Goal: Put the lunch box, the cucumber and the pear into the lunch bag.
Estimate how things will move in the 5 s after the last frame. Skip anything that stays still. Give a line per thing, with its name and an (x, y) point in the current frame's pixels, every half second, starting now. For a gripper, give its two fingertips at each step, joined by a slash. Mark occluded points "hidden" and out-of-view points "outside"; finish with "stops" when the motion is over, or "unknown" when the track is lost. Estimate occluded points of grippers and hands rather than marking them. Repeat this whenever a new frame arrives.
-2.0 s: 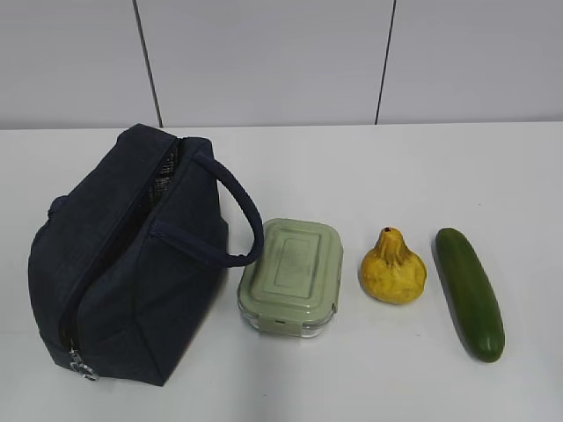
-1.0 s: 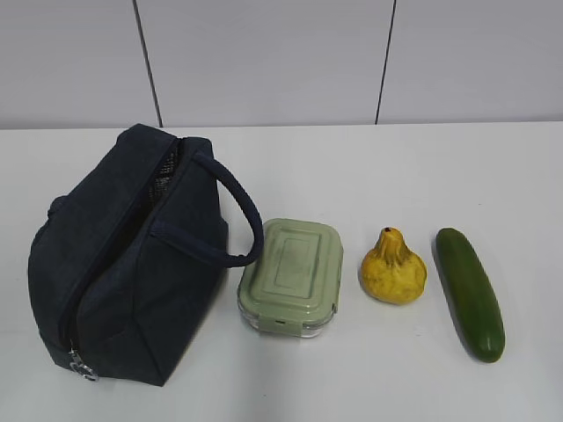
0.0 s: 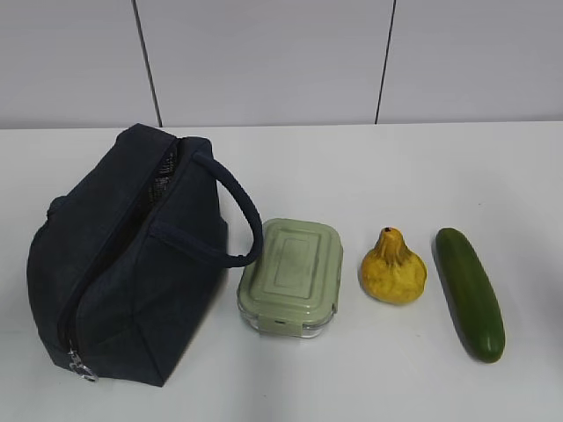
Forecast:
dark blue lunch bag: (132, 256) (132, 256) (132, 256) (132, 255) (132, 253) (133, 251) (134, 250) (135, 249) (137, 248) stops
green cucumber: (471, 294) (471, 294) (471, 294) (471, 294) (471, 294) (471, 294) (453, 259) (421, 198) (389, 137) (174, 94) (144, 149)
robot's left gripper: outside (16, 225)/(41, 232) (33, 247)/(56, 254) (57, 258)/(63, 259) (64, 254)/(64, 254) (64, 249)/(65, 249) (64, 247)/(65, 247) (64, 245)/(65, 245) (67, 243)/(68, 243) (72, 240)/(72, 240) (72, 239)/(72, 239)
robot's right gripper: outside (553, 250)/outside (529, 267)/outside (515, 266)/(559, 266) (488, 274)/(530, 276) (451, 258)/(490, 259) (451, 270)/(491, 268) (452, 297)/(486, 294) (419, 162)/(453, 165) (129, 81)/(170, 95) (119, 158)/(155, 163)

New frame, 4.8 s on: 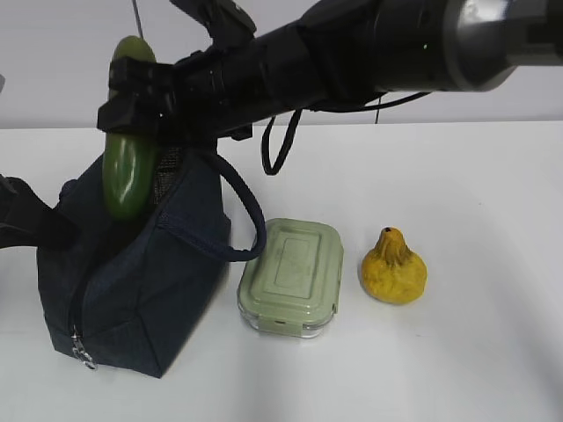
green cucumber: (131, 128) (158, 172) (178, 205) hidden hidden hidden hidden hidden hidden hidden hidden
yellow pear: (393, 269) (393, 269) (393, 269) (393, 269) (393, 269) (393, 270) (389, 250) (322, 174) (142, 135) hidden hidden
robot's right gripper: (105, 122)/(143, 134) (150, 199)/(185, 196) (145, 209)/(194, 200) (235, 138)/(284, 118) (375, 204)/(421, 181) (359, 255)/(400, 235) (382, 259)/(399, 250) (326, 137)/(343, 133) (148, 125)/(166, 124) (148, 186)/(183, 181) (290, 153)/(324, 156)

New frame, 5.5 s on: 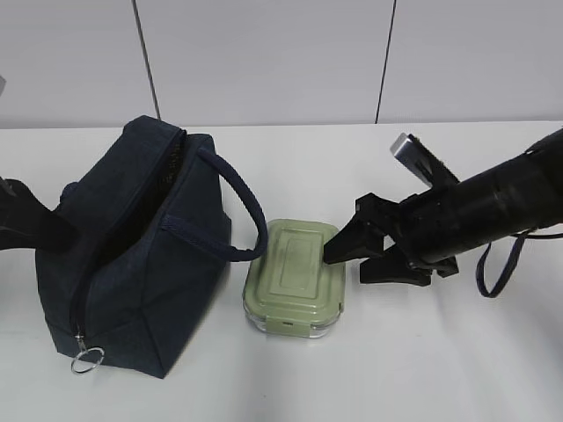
dark blue lunch bag: (137, 248) (137, 248) (137, 248) (137, 248) (137, 248) (141, 248) (148, 249) stops
green-lidded lunch box: (295, 278) (295, 278) (283, 270) (239, 174) (195, 77) (166, 134) (192, 200) (188, 222) (167, 233) (154, 238) (154, 238)
robot's right gripper: (329, 257)/(359, 274) (312, 270)/(339, 291) (308, 277)/(325, 293) (371, 188)/(389, 203) (245, 58)/(270, 78) (171, 127)/(200, 140) (215, 200)/(245, 206) (181, 220)/(212, 227) (130, 200)/(175, 208) (197, 210)/(241, 207) (223, 259)/(256, 253)

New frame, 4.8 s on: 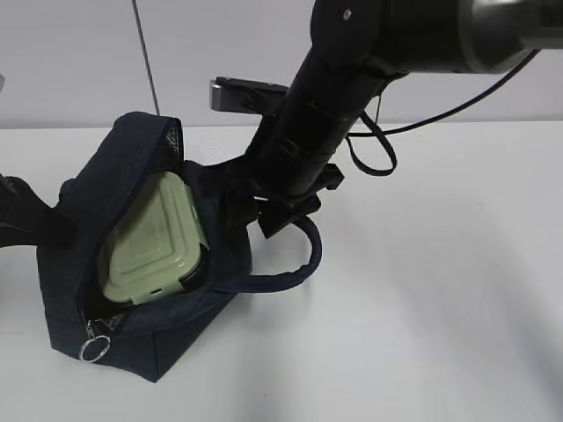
dark blue lunch bag: (147, 250) (148, 245) (194, 219) (254, 230) (265, 237) (274, 247) stops
green-lidded lunch box: (154, 238) (155, 238) (201, 230) (254, 251) hidden hidden hidden hidden hidden hidden hidden
robot's left gripper: (72, 239)/(72, 239) (74, 241)/(74, 241) (106, 198)/(106, 198) (180, 210)/(181, 210) (159, 178)/(182, 182) (123, 163)/(148, 169) (88, 210)/(113, 219) stops
robot's right gripper: (220, 237)/(259, 231) (227, 247)/(230, 246) (259, 182)/(260, 182) (323, 212)/(325, 212) (281, 159)/(315, 162) (307, 160)/(336, 158) (316, 309)/(332, 287) (294, 358)/(309, 338) (295, 348)/(311, 330) (191, 420)/(206, 395) (226, 377)/(250, 360)

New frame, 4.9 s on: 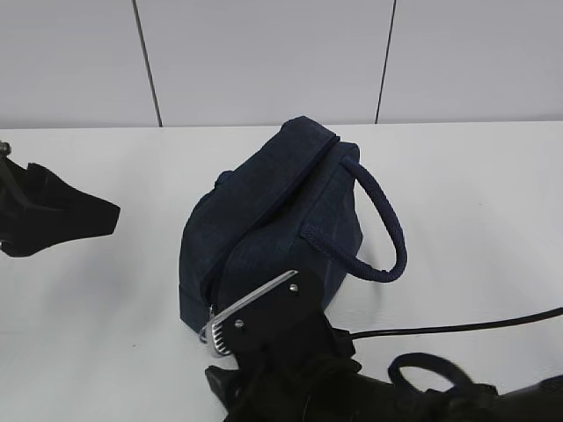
robot's left gripper: (88, 211)/(113, 220) (88, 210)/(113, 218) (91, 208)/(115, 216) (91, 208)/(116, 215) (91, 208)/(116, 215) (91, 208)/(116, 215) (91, 208)/(116, 215) (91, 208)/(116, 215) (97, 204)/(122, 208) (95, 185)/(121, 188) (111, 206)/(136, 210)
robot's right gripper: (212, 388)/(236, 368) (202, 372)/(234, 349) (196, 361)/(231, 336) (184, 368)/(222, 340) (191, 367)/(221, 346) (200, 359)/(227, 339) (213, 350)/(221, 344) (216, 360)/(216, 360) (222, 332)/(222, 332) (190, 321)/(190, 321) (188, 328)/(188, 328)

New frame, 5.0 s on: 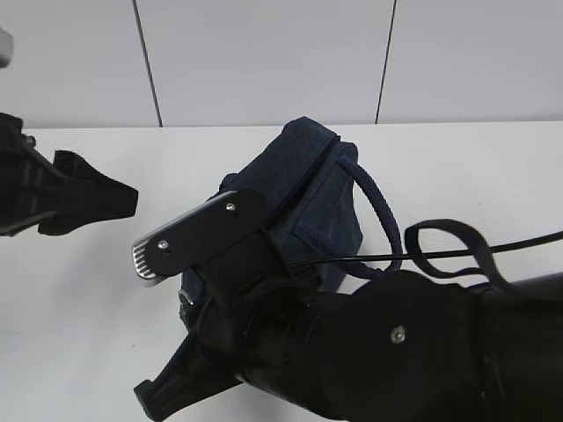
robot's left gripper: (108, 202)/(134, 204) (145, 211)/(160, 223) (149, 233)/(157, 248) (173, 251)/(179, 272) (204, 256)/(210, 273) (209, 261)/(209, 262) (208, 264)/(208, 265) (206, 263)/(206, 264) (197, 256)/(207, 272) (111, 245)/(129, 265) outside
robot's right gripper: (188, 328)/(188, 328) (188, 338)/(188, 338) (197, 301)/(197, 301) (208, 243)/(208, 243) (207, 241)/(207, 241) (243, 155)/(243, 155) (358, 113)/(358, 113) (367, 163)/(367, 163) (344, 124)/(377, 124) (389, 49)/(433, 43) outside

